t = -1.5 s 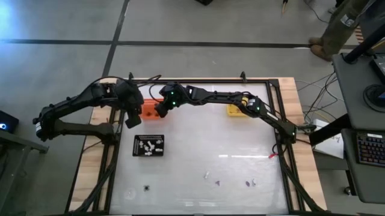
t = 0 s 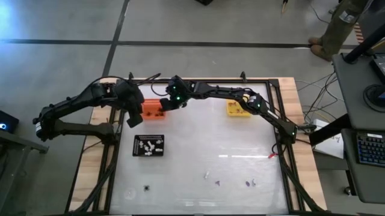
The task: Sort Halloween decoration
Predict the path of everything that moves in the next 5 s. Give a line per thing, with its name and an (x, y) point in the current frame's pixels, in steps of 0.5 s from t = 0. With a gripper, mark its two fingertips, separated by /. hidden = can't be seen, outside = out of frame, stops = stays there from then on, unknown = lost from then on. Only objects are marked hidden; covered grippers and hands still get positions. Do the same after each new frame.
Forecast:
robot's right gripper: (162, 110)/(165, 110) (159, 112)/(162, 111) (163, 115)/(167, 114) (161, 113)/(164, 112) (166, 111)/(169, 109) (196, 112)/(199, 109) (211, 119)/(213, 114) (230, 139)/(234, 135) (237, 165)/(242, 161) (244, 179)/(248, 176) (246, 184)/(250, 182)

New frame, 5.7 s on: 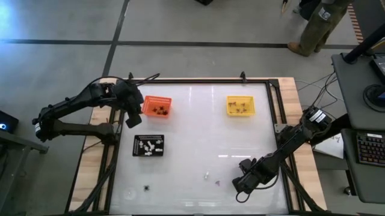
robot's left gripper: (141, 109)/(142, 112) (141, 109)/(142, 112) (141, 109)/(142, 112) (141, 108)/(142, 112) (145, 106)/(146, 109) (145, 106)/(147, 109) (150, 105)/(152, 107) (150, 106)/(152, 109) (147, 108)/(148, 111) stops
robot's right gripper: (246, 185)/(250, 183) (247, 184)/(247, 184) (239, 161)/(239, 161) (239, 123)/(239, 123) (245, 104)/(245, 104) (244, 105)/(245, 104) (245, 106)/(247, 104) (254, 117)/(259, 114) (252, 142)/(259, 141) (251, 167)/(257, 167) (253, 180)/(260, 180)

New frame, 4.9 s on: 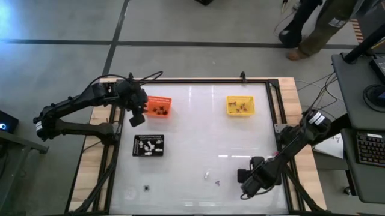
robot's left gripper: (147, 107)/(148, 111) (147, 107)/(148, 111) (147, 107)/(148, 111) (147, 106)/(148, 110) (148, 106)/(148, 110) (147, 106)/(148, 110) (147, 106)/(148, 110) (146, 106)/(147, 110) (146, 106)/(146, 110) (143, 109)/(144, 113) (141, 124)/(141, 127)
robot's right gripper: (253, 179)/(260, 179) (251, 182)/(258, 182) (254, 181)/(255, 181) (240, 176)/(240, 176) (215, 155)/(215, 155) (193, 147)/(193, 147) (170, 142)/(170, 142) (158, 143)/(159, 143) (158, 141)/(159, 141) (162, 139)/(166, 136) (200, 120)/(203, 116)

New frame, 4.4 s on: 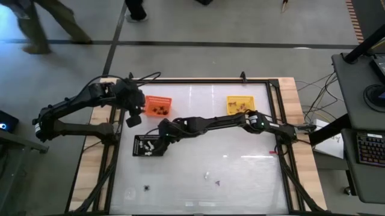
black toy spider: (146, 188) (146, 188) (146, 188) (146, 188) (146, 188) hidden hidden hidden hidden (135, 193) hidden
robot's left gripper: (145, 107)/(146, 111) (141, 123)/(141, 126) (140, 128)/(141, 131) (145, 130)/(147, 133) (142, 144)/(144, 149) (143, 166)/(144, 172) (147, 180)/(148, 186) (147, 184)/(148, 190) (146, 185)/(146, 188) (146, 189)/(146, 189) (133, 194)/(133, 195)
robot's right gripper: (158, 140)/(161, 137) (197, 124)/(200, 120) (201, 114)/(205, 109) (203, 112)/(206, 107) (218, 106)/(221, 101) (227, 105)/(230, 100) stops

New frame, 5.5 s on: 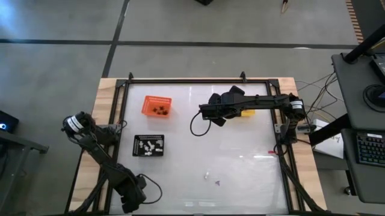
robot's left gripper: (125, 194)/(126, 199) (128, 196)/(129, 200) (137, 195)/(138, 199) (140, 195)/(141, 199) (142, 194)/(144, 200) (142, 194)/(143, 197) (142, 195)/(142, 195) (151, 175)/(151, 175) (155, 130)/(155, 130) (155, 103)/(155, 103) (156, 98)/(157, 100)

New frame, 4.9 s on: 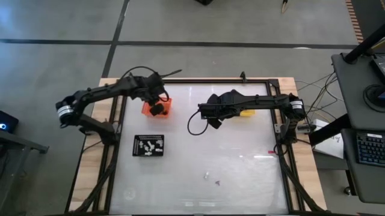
white toy skeleton: (206, 175) (206, 175) (206, 175) (206, 175) (206, 175) (206, 175) (206, 175) (206, 176) (204, 173) (198, 166) (184, 156)
robot's right gripper: (222, 110)/(225, 105) (221, 116)/(225, 112) (219, 150)/(220, 144) (221, 160)/(218, 154) (208, 165)/(205, 159) (209, 175)/(206, 170) (209, 176)/(206, 171) (208, 177)/(205, 172) (207, 180)/(204, 175) (207, 174)/(207, 174) (185, 150)/(185, 150)

